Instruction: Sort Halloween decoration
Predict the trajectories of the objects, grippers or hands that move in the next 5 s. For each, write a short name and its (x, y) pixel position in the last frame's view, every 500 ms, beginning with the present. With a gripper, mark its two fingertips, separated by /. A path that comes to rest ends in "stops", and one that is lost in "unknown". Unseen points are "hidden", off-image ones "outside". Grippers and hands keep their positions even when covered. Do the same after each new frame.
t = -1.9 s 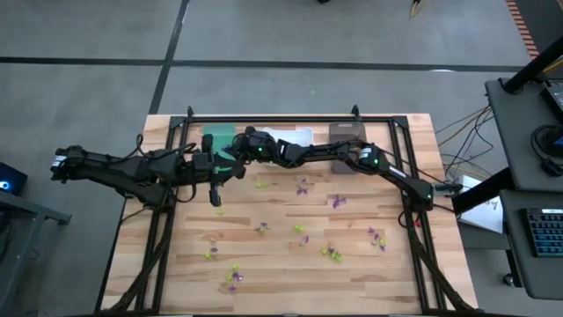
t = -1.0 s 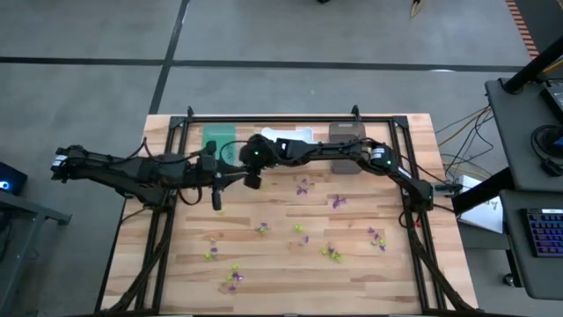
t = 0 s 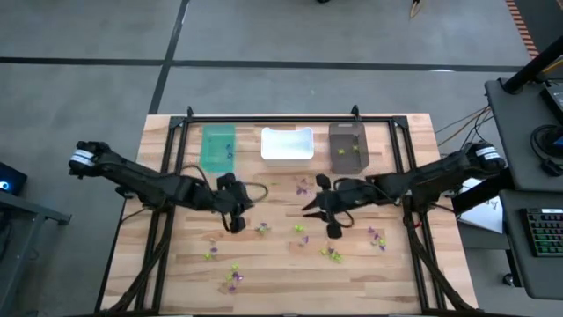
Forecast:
small silver decoration: (267, 229) (267, 229) (267, 229) (267, 229) (267, 229) (267, 229) (267, 229) (267, 229) (267, 229) (272, 233) (277, 236)
robot's left gripper: (253, 204)/(253, 206) (254, 222)/(254, 225) (260, 229)/(260, 231) (261, 227)/(261, 235) (262, 228)/(262, 236) (260, 227)/(261, 234) (261, 226)/(262, 232) (261, 226)/(262, 232) (261, 226)/(262, 232) (264, 230)/(264, 236) (264, 230)/(264, 235)

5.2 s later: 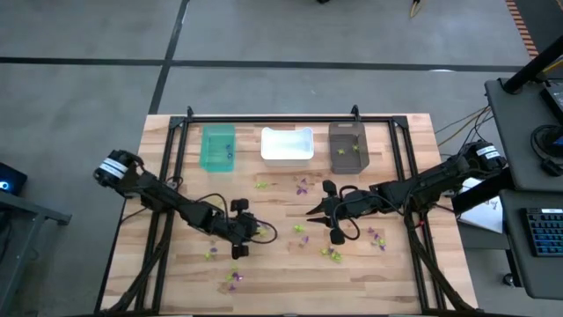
robot's left gripper: (258, 227)/(258, 232) (235, 226)/(235, 234) (232, 226)/(232, 235) (234, 228)/(234, 233) (234, 229)/(235, 231) (239, 225)/(239, 226) (238, 183)/(238, 183) (226, 144)/(226, 145) (214, 140)/(215, 140) (215, 145)/(216, 146) (215, 146)/(216, 146)

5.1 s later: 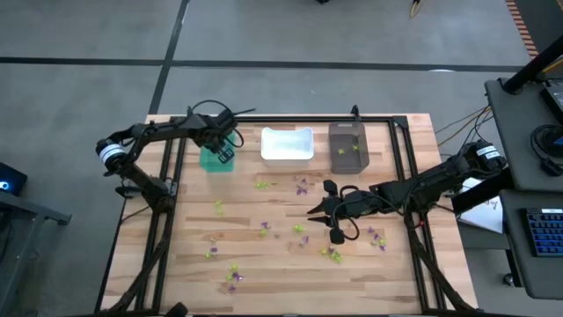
robot's left gripper: (215, 145)/(215, 145) (225, 140)/(225, 140) (224, 143)/(224, 143) (223, 148)/(223, 148) (224, 156)/(224, 156) (229, 150)/(229, 150) (224, 147)/(224, 147) (226, 145)/(227, 149) (227, 148)/(228, 152) stops
robot's right gripper: (308, 219)/(307, 215) (307, 218)/(307, 214) (305, 202)/(305, 198) (302, 151)/(304, 147) (315, 118)/(318, 116) (315, 96)/(318, 94) stops

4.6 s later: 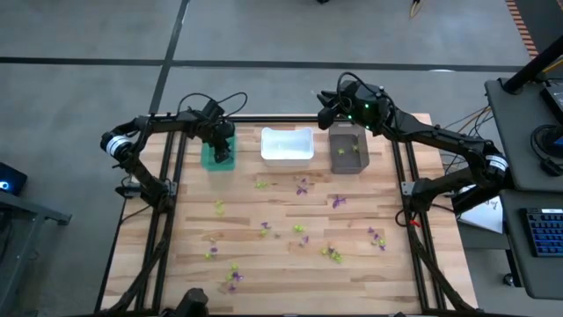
robot's left gripper: (228, 148)/(229, 151) (227, 149)/(227, 150) (233, 131)/(233, 132) (268, 125)/(268, 125) (271, 137)/(272, 138) (271, 136)/(273, 141) (282, 143)/(283, 149) (288, 181)/(286, 187) (280, 166)/(279, 172) (267, 179)/(266, 185) (262, 182)/(260, 187)
robot's right gripper: (318, 96)/(320, 93) (318, 96)/(320, 93) (318, 95)/(321, 93) (318, 90)/(320, 87) (317, 96)/(319, 93) (313, 111)/(315, 108) (323, 182)/(324, 179) (340, 209)/(341, 207) (341, 206)/(342, 202) (340, 207)/(342, 204) (338, 202)/(340, 200)

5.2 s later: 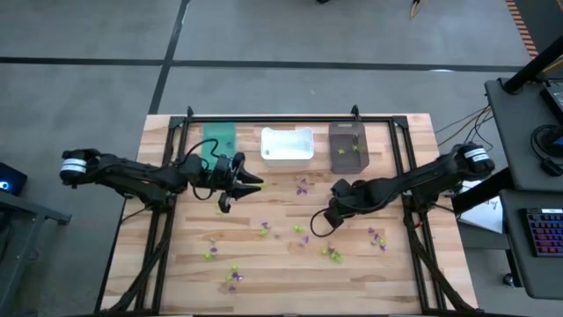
purple bat decoration: hidden hidden hidden hidden hidden hidden hidden (295, 172) (270, 151) (242, 143) hidden
robot's left gripper: (263, 183)/(262, 188) (268, 183)/(267, 189) (273, 182)/(272, 187) (273, 182)/(271, 188) (273, 182)/(271, 188) (273, 182)/(271, 188) (270, 183)/(269, 189) (260, 183)/(257, 188) (238, 176)/(234, 183) (231, 175)/(227, 182) (225, 174)/(222, 181)
robot's right gripper: (336, 206)/(339, 204) (334, 205)/(337, 203) (333, 204)/(336, 202) (332, 206)/(335, 204) (331, 205)/(333, 204) (330, 204)/(330, 204) (319, 192)/(319, 192) (296, 170)/(296, 170) (271, 148)/(271, 148) (244, 140)/(244, 140) (229, 145)/(229, 145)

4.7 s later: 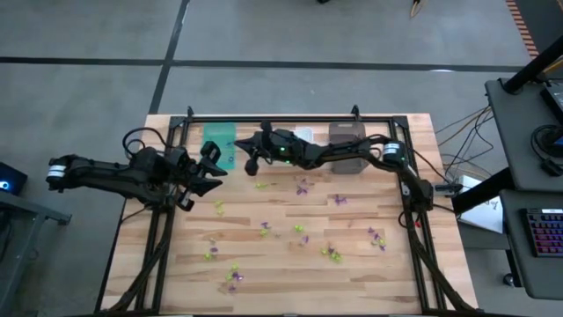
robot's left gripper: (227, 174)/(223, 181) (226, 175)/(222, 182) (227, 175)/(223, 182) (234, 181)/(231, 188) (246, 196)/(243, 202) (255, 214)/(255, 218) (221, 224)/(223, 228) (215, 234)/(218, 237) (211, 233)/(216, 237) stops
robot's right gripper: (235, 142)/(235, 142) (227, 148)/(227, 148) (225, 154)/(226, 151) (247, 161)/(249, 155) (295, 189)/(295, 184) (311, 220)/(311, 216) (311, 221)/(311, 217) (310, 221)/(310, 217) stops

